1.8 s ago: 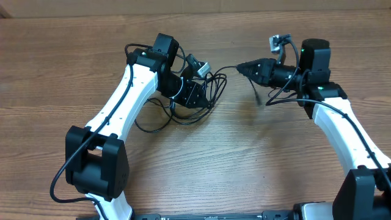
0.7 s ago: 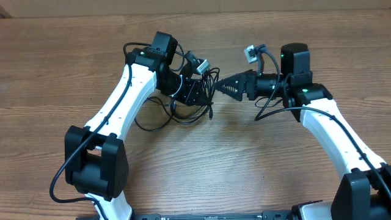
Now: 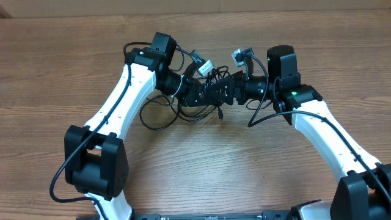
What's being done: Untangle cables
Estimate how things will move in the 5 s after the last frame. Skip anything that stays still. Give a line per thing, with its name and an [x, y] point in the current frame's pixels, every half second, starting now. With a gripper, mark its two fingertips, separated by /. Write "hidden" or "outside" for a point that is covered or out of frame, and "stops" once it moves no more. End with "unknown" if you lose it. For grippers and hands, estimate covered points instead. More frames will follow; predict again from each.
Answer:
robot's left gripper: [214, 101]/[214, 101] [219, 104]/[219, 104] [219, 104]/[219, 104] [207, 99]/[207, 99] [194, 96]/[194, 96] [183, 95]/[183, 95] [198, 97]/[198, 97] [214, 102]/[214, 102] [210, 103]/[210, 103] [208, 100]/[208, 100] [213, 99]/[213, 99]
robot's right gripper: [208, 90]/[216, 84] [210, 86]/[215, 82] [211, 86]/[211, 86] [213, 89]/[213, 88] [213, 88]/[213, 88] [212, 91]/[212, 91] [208, 91]/[220, 89] [208, 90]/[220, 89] [211, 93]/[227, 93] [206, 91]/[220, 88] [205, 90]/[213, 88]

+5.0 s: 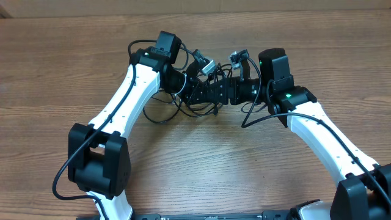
thick black cable: [204, 90] [206, 91] [211, 88] [214, 87] [212, 89] [210, 88] [204, 85] [204, 85] [204, 88] [209, 87] [212, 94]
thin black USB cable: [181, 100] [182, 100] [188, 98] [191, 98] [190, 99] [188, 98] [180, 95] [179, 96] [179, 97] [181, 99] [187, 101]
robot's left gripper: [213, 99]/[213, 99] [214, 99]/[214, 99] [221, 100]/[221, 100] [221, 99]/[221, 99] [216, 99]/[216, 99] [214, 94]/[214, 94] [203, 80]/[203, 80] [201, 83]/[201, 83] [197, 84]/[197, 84] [199, 99]/[199, 99] [211, 107]/[211, 107]
robot's right gripper: [205, 90]/[213, 88] [205, 80]/[214, 78] [209, 78]/[212, 78] [212, 81]/[212, 81] [213, 83]/[214, 83] [215, 84]/[215, 84] [214, 87]/[214, 87] [209, 83]/[209, 83] [213, 83]/[213, 83] [234, 69]/[234, 69] [253, 54]/[254, 55]

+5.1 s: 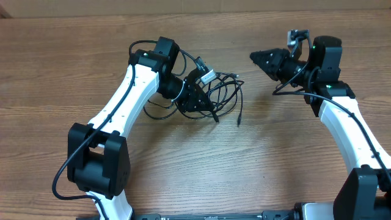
thick black cable: [213, 96] [208, 89] [194, 85] [193, 92] [197, 99] [199, 96] [202, 94] [204, 92] [206, 92] [210, 91] [214, 92]
thin black USB cable: [189, 101] [183, 98] [170, 96] [165, 105] [164, 114] [165, 113] [167, 111] [169, 110] [173, 109] [177, 107] [181, 108]
robot's left gripper: [212, 107]/[212, 107] [210, 93]/[210, 93] [204, 82]/[204, 82] [188, 87]/[188, 87] [201, 81]/[201, 81] [206, 67]/[206, 67] [209, 69]/[209, 69] [218, 72]/[218, 72] [231, 69]/[231, 69] [234, 69]/[234, 69] [238, 73]/[238, 73]
robot's right gripper: [252, 57]/[254, 59] [246, 73]/[251, 76] [218, 90]/[224, 90] [215, 91]/[221, 91] [215, 91]/[222, 91] [216, 90]/[223, 89] [218, 80]/[226, 82] [221, 77]/[234, 80] [211, 80]/[226, 81] [220, 79]/[237, 82] [232, 70]/[251, 77]

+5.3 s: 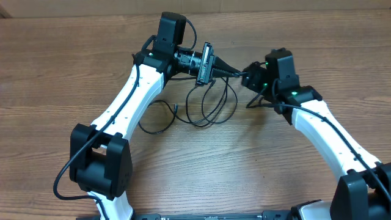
thick black cable: [215, 97] [212, 94] [204, 89] [150, 73] [103, 68] [121, 78] [148, 88] [159, 86] [165, 84] stops
thin black USB cable: [183, 110] [180, 110] [174, 110] [149, 103] [111, 93] [120, 93] [137, 94] [144, 97] [147, 99] stops
robot's left gripper: [239, 75]/[239, 75] [234, 70]/[234, 70] [213, 55]/[213, 55] [186, 45]/[186, 45] [130, 25]/[130, 25] [172, 69]/[173, 69] [174, 82]/[191, 76] [142, 56]/[173, 45] [124, 62]/[156, 52] stops
robot's right gripper: [248, 73]/[266, 82] [247, 77]/[267, 86] [229, 96]/[248, 99] [227, 96]/[247, 98] [227, 93]/[247, 94] [227, 93]/[247, 94] [227, 92]/[247, 94] [225, 91]/[247, 92] [224, 85]/[246, 84] [204, 90]/[225, 85] [194, 86]/[212, 80]

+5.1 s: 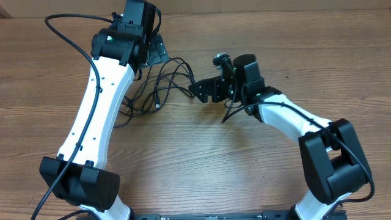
thick black cable: [165, 85] [165, 85] [167, 86] [169, 88] [183, 83] [202, 76] [201, 76] [201, 77] [204, 73] [211, 64] [219, 55]
thin black USB cable: [147, 99] [147, 99] [148, 100] [148, 102] [161, 101] [177, 99] [177, 99] [178, 99] [178, 101] [178, 105] [179, 110]
robot's left gripper: [123, 62]/[156, 53] [123, 62]/[156, 53] [123, 62]/[156, 53] [123, 62]/[156, 52] [123, 62]/[156, 53] [123, 62]/[156, 52] [123, 62]/[156, 52] [177, 58]/[204, 53] [179, 55]/[207, 48] [164, 85]/[193, 79] [137, 86]/[165, 78]
robot's right gripper: [190, 89]/[208, 82] [191, 90]/[201, 86] [196, 92]/[197, 92] [195, 97]/[195, 97] [206, 66]/[206, 66] [212, 34]/[212, 34] [212, 31]/[212, 31] [213, 29]/[213, 29] [210, 23]/[210, 23] [221, 12]/[221, 12] outside

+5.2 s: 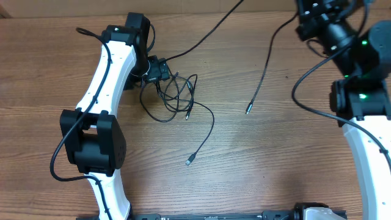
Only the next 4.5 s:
thick black cable: [222, 51] [239, 52] [256, 53] [269, 57] [278, 63] [285, 70] [285, 76] [286, 74] [286, 74] [286, 77]
robot's left gripper: [133, 87]/[161, 79] [141, 81]/[168, 72] [139, 85]/[167, 88] [139, 83]/[166, 87] [154, 83]/[175, 94] [173, 80]/[188, 93] [166, 79]/[183, 93] [165, 78]/[182, 92] [165, 78]/[182, 92] [178, 73]/[193, 85]

